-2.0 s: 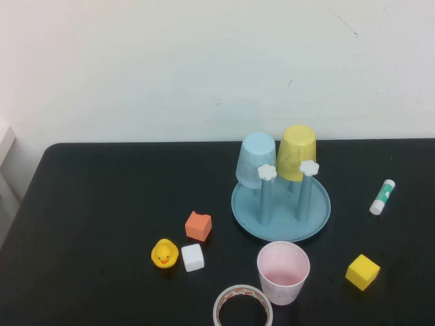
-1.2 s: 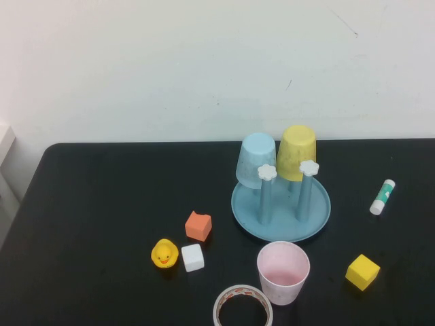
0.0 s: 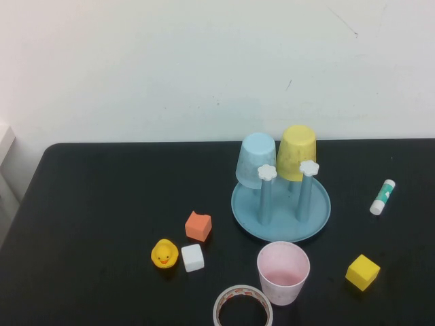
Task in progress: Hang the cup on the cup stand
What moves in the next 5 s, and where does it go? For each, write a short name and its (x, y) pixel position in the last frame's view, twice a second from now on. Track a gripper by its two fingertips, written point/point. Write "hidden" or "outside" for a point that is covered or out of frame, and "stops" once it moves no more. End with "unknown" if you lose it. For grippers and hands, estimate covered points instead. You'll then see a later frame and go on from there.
pink plastic cup: (283, 272) (283, 272) (283, 272) (283, 272) (284, 272) (277, 264) (209, 222) (141, 179) (59, 174) (45, 186) (38, 196)
robot's left gripper: outside outside outside outside outside outside outside (31, 231)/outside (9, 210)/outside outside outside
robot's right gripper: outside outside outside (389, 222)/(396, 219) (295, 239)/(314, 226) (298, 251)/(301, 249) (284, 231)/(285, 230) (190, 128)/(191, 126) (58, 120)/(58, 116) (29, 135)/(30, 129) (21, 142)/(21, 136)

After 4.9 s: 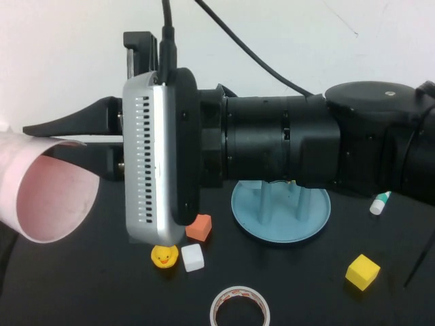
pink plastic cup: (39, 186) (33, 236) (12, 206) (4, 118) (84, 91) (202, 102) (280, 141) (278, 139) (274, 155) (268, 159) (268, 169)
robot's left gripper: outside (12, 207)/outside outside outside (89, 40)/(129, 75) (201, 29)/(232, 53) (277, 91)/(306, 112) (271, 84)/(301, 100) (269, 103)/(298, 116) (258, 106)/(287, 118) (252, 98)/(289, 111)
robot's right gripper: (25, 139)/(25, 133) (1, 180)/outside (16, 186)/(16, 139) (112, 53)/(148, 14) (317, 229)/(318, 229) outside outside outside outside outside outside

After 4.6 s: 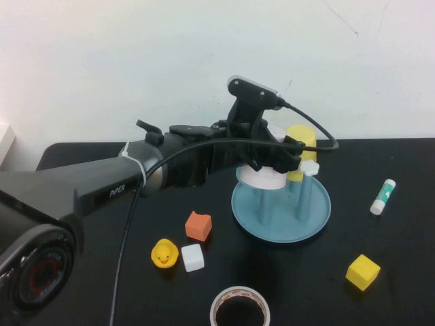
pink plastic cup: (266, 159) (268, 171) (270, 184) (271, 192) stops
robot's left gripper: (258, 107)/(288, 118) (239, 79)/(278, 91) outside outside outside outside outside outside outside outside outside
robot's right gripper: outside outside (323, 316)/(323, 316) outside outside outside outside stops

